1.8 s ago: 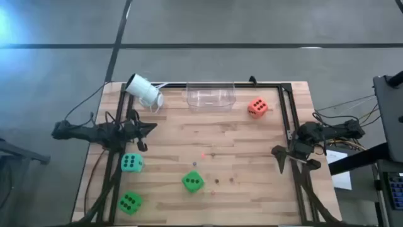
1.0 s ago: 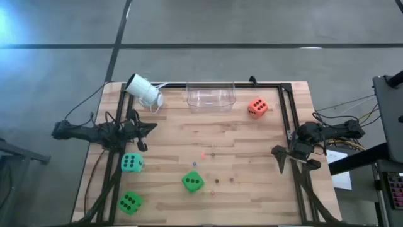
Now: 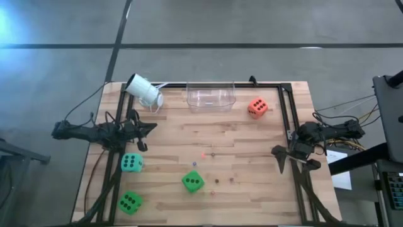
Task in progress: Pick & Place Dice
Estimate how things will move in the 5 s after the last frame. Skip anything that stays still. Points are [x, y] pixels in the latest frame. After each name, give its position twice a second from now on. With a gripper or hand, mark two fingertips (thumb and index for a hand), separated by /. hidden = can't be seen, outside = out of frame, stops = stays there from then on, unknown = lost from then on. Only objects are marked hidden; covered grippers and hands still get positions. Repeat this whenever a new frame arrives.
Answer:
robot's right gripper: [302, 182]/[282, 174] [303, 181]/[284, 173] [311, 179]/[294, 169] [309, 170]/[293, 153] [276, 133]/[275, 113] [269, 120]/[273, 103] [269, 121]/[273, 103] [273, 119]/[277, 102] [271, 111]/[281, 98] [267, 109]/[280, 97] [262, 104]/[274, 95]

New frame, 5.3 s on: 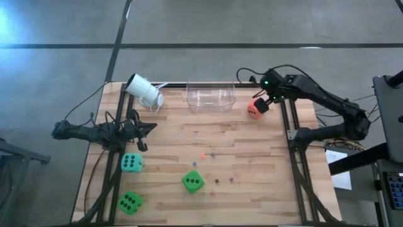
robot's right gripper: [259, 104]/[272, 95] [252, 106]/[263, 97] [252, 108]/[263, 99] [252, 111]/[262, 103] [253, 110]/[263, 102] [253, 110]/[263, 101] [253, 110]/[264, 102] [252, 108]/[263, 100] [252, 110]/[263, 103] [251, 110]/[261, 103] [250, 113]/[260, 105]

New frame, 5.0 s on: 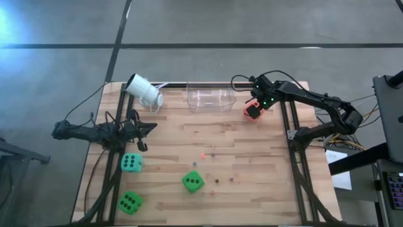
large orange die: [254, 111] [254, 111] [253, 111] [252, 112] [252, 112] [253, 110] [252, 106] [245, 96] [232, 89] [221, 88] [222, 90]
human hand: outside outside outside outside outside outside outside outside outside [251, 218]/[253, 212] [247, 211]/[248, 204]
robot's right gripper: [250, 113]/[260, 105] [250, 114]/[260, 106] [248, 115]/[258, 106] [248, 115]/[257, 107] [249, 115]/[257, 108] [249, 115]/[257, 108] [249, 110]/[257, 102] [244, 99]/[251, 88] [230, 94]/[233, 81] [222, 94]/[223, 82] [223, 95]/[221, 84]

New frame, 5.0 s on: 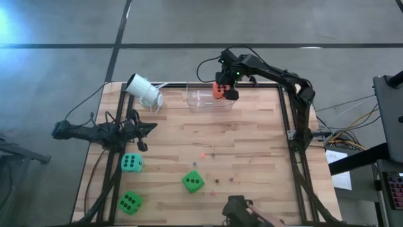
human hand: [247, 211]/[248, 204] [246, 208]/[246, 202] [246, 209]/[248, 202] [246, 209]/[248, 201] [246, 208]/[247, 200] [246, 208]/[248, 200] [253, 219]/[254, 211] outside outside outside outside
robot's left gripper: [157, 124]/[157, 124] [157, 124]/[157, 124] [157, 124]/[157, 124] [157, 124]/[157, 124] [157, 124]/[157, 124] [157, 124]/[157, 124] [157, 124]/[157, 124] [157, 124]/[157, 124] [157, 124]/[157, 124] [157, 126]/[157, 126] [167, 129]/[167, 129]
robot's right gripper: [223, 95]/[221, 84] [222, 95]/[220, 83] [222, 96]/[221, 84] [222, 97]/[221, 85] [222, 97]/[221, 84] [222, 97]/[221, 83] [223, 91]/[223, 75] [229, 104]/[228, 87] [231, 118]/[230, 100] [237, 121]/[236, 103] [237, 121]/[236, 103]

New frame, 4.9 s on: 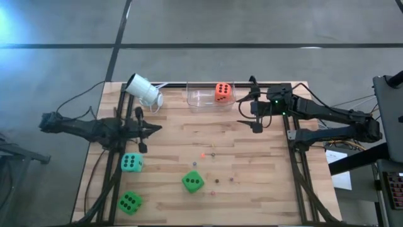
robot's left gripper: [163, 127]/[163, 127] [181, 143]/[181, 143] [189, 149]/[189, 149] [191, 156]/[191, 156] [196, 161]/[196, 161] [197, 157]/[197, 157] [197, 155]/[198, 168] [194, 154]/[199, 171] [188, 157]/[194, 173] [189, 164]/[197, 180] [189, 168]/[197, 184]
robot's right gripper: [237, 121]/[236, 103] [239, 124]/[237, 107] [241, 129]/[237, 112] [244, 136]/[237, 119] stops

